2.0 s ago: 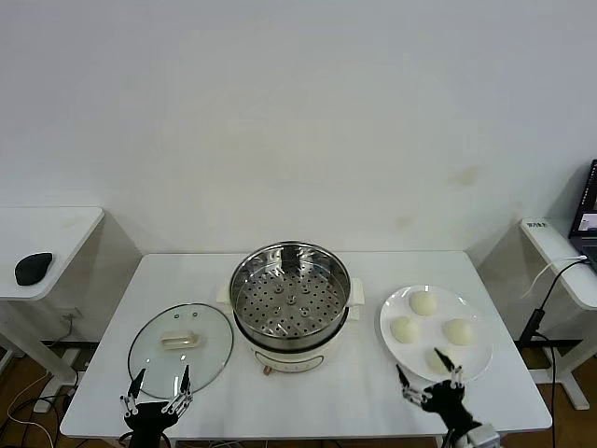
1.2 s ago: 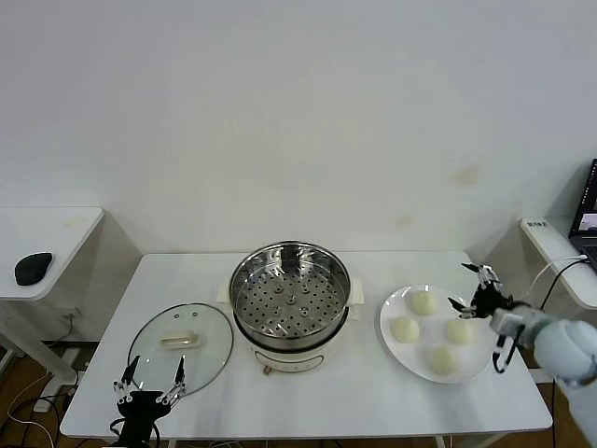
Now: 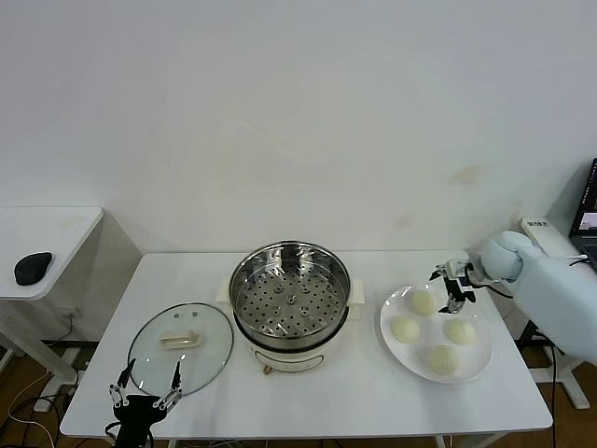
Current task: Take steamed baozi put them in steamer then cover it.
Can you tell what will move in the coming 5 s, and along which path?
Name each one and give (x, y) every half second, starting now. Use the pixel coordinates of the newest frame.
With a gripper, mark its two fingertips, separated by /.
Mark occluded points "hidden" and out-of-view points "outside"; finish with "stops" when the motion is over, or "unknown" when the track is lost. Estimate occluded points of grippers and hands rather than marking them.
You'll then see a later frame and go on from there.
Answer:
white baozi: (424, 302) (424, 302) (424, 302) (423, 301) (416, 285) (399, 250) (346, 237) (292, 252) (285, 265) stops
robot's left gripper: (134, 361)/(179, 365) (132, 361)/(176, 365) (132, 361)/(177, 365) (132, 360)/(177, 364) (135, 356)/(179, 360) (138, 352)/(182, 357) (131, 349)/(176, 353) (123, 347)/(168, 350) (122, 347)/(167, 350) (120, 347)/(165, 350) (127, 344)/(172, 348)
robot's right gripper: (431, 281)/(438, 312) (424, 284)/(431, 312) (424, 291)/(430, 315) (422, 292)/(427, 312) (424, 285)/(429, 304) (407, 243)/(413, 264) (336, 222)/(346, 243) (284, 245)/(302, 260) (275, 260)/(295, 269) (270, 255)/(300, 267) (305, 227)/(330, 253)

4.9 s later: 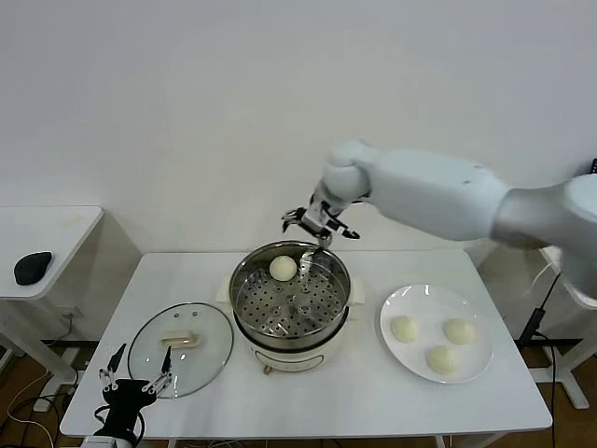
white baozi: (405, 329) (405, 329) (405, 329) (405, 329) (405, 329) (405, 327) (399, 299) (364, 262) (308, 257) (278, 278) (260, 291)
robot's left gripper: (126, 345)/(170, 348) (128, 346)/(173, 350) (129, 351)/(173, 355) (124, 353)/(169, 357) (121, 352)/(166, 356) (123, 354)/(167, 357) (124, 351)/(168, 354) (126, 349)/(170, 351) (121, 346)/(167, 348) (118, 342)/(164, 344) (114, 342)/(160, 343)
robot's right gripper: (291, 231)/(318, 254) (371, 243)/(388, 276) (412, 288)/(424, 322) (418, 309)/(427, 343) (405, 315)/(412, 344) (404, 319)/(409, 341) (406, 296)/(411, 318) (364, 241)/(369, 266) (293, 249)/(296, 273) (266, 275)/(267, 299) (261, 280)/(262, 303)

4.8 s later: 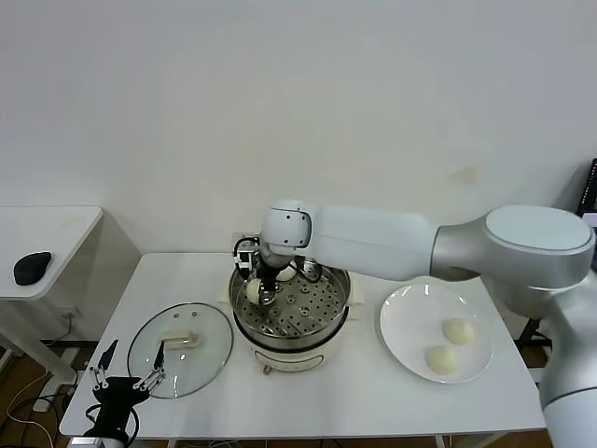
white baozi: (442, 359) (442, 359) (442, 359) (442, 359) (442, 359) (442, 359) (441, 358) (434, 349) (400, 312) (366, 274) (331, 251)
robot's left gripper: (116, 342)/(162, 344) (112, 341)/(159, 342) (110, 340)/(156, 341) (112, 346)/(158, 347) (113, 356)/(159, 358) (109, 360)/(155, 362) (106, 359)/(152, 361) (106, 360)/(152, 361) (107, 356)/(154, 357) (110, 354)/(156, 356) (102, 356)/(149, 357)
robot's right gripper: (261, 280)/(262, 303) (261, 272)/(261, 304) (304, 249)/(311, 283) (391, 271)/(403, 307) (442, 319)/(455, 355) (447, 341)/(460, 377) (439, 340)/(449, 372) (437, 344)/(444, 369) (439, 329)/(446, 354) (410, 263)/(416, 288) (310, 242)/(322, 267)

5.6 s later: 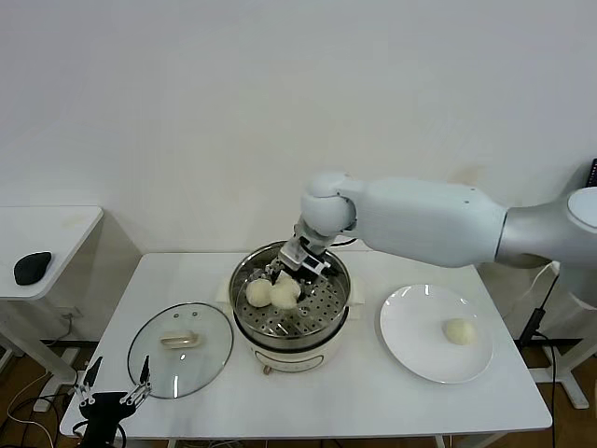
white baozi: (285, 293) (287, 300) (289, 306) (291, 312) stops
robot's left gripper: (101, 359)/(148, 358) (101, 360)/(147, 359) (100, 359)/(147, 358) (102, 353)/(148, 353) (111, 349)/(157, 351) (117, 354)/(162, 356) (116, 358)/(161, 361) stops
robot's right gripper: (276, 286)/(298, 304) (278, 302)/(303, 316) (270, 305)/(303, 322) (297, 259)/(326, 284) (385, 251)/(403, 285) (450, 286)/(460, 321) (473, 314)/(480, 348) (466, 315)/(471, 348) (463, 316)/(468, 345) (462, 320)/(467, 345) (462, 323)/(466, 344)

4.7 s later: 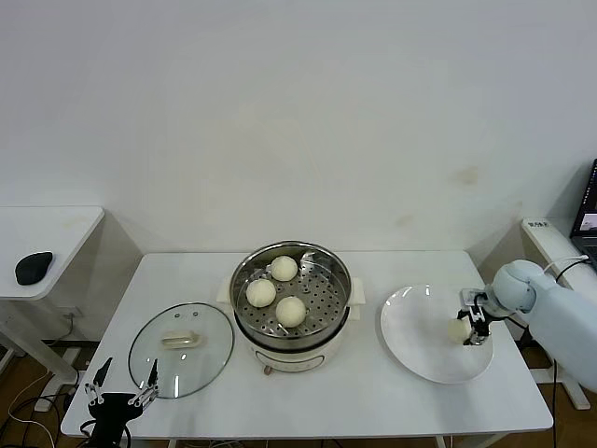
white baozi: (460, 330) (461, 329) (462, 313) (391, 271) (334, 256) (313, 274) (316, 282) stops
robot's left gripper: (111, 359)/(156, 361) (111, 357)/(157, 359) (113, 351)/(159, 353) (114, 346)/(159, 349) (112, 345)/(158, 347) (111, 345)/(157, 346) (108, 345)/(154, 346) (109, 345)/(155, 346) (113, 345)/(158, 346) (123, 351)/(168, 352) (121, 347)/(165, 354)
robot's right gripper: (460, 321)/(465, 345) (462, 322)/(466, 341) (463, 304)/(467, 322) (401, 246)/(404, 265) (325, 250)/(328, 270) (317, 269)/(320, 288) (320, 274)/(323, 292) (319, 264)/(321, 295) (324, 248)/(321, 283) (339, 238)/(319, 269) (399, 270)/(365, 286)

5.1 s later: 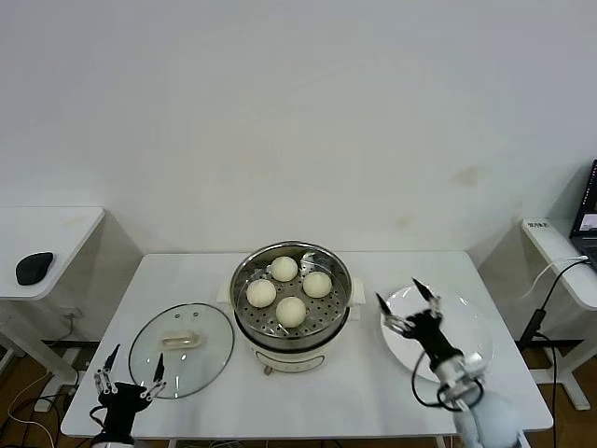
glass lid with cream handle: (181, 350) (181, 350) (181, 350) (181, 350) (180, 350) (178, 350) (176, 350) (141, 337) (147, 310) (196, 286) (246, 279)
robot's left gripper: (118, 346)/(161, 356) (138, 353)/(162, 375) (160, 336)/(174, 360) (165, 320)/(176, 344) (167, 309)/(178, 332) (172, 312)/(177, 324) (169, 319)/(171, 321) (136, 305)/(138, 307) (110, 264)/(112, 267) (183, 245)/(185, 248) (237, 238)/(238, 241)
robot's right gripper: (415, 281)/(380, 294) (468, 339)/(431, 342) (478, 367)/(440, 368) (472, 377)/(434, 378) (470, 382)/(432, 383) (467, 385)/(429, 386) (463, 385)/(425, 387) (460, 383)/(422, 386) (455, 381)/(417, 386) (450, 380)/(412, 386) (450, 383)/(412, 389)

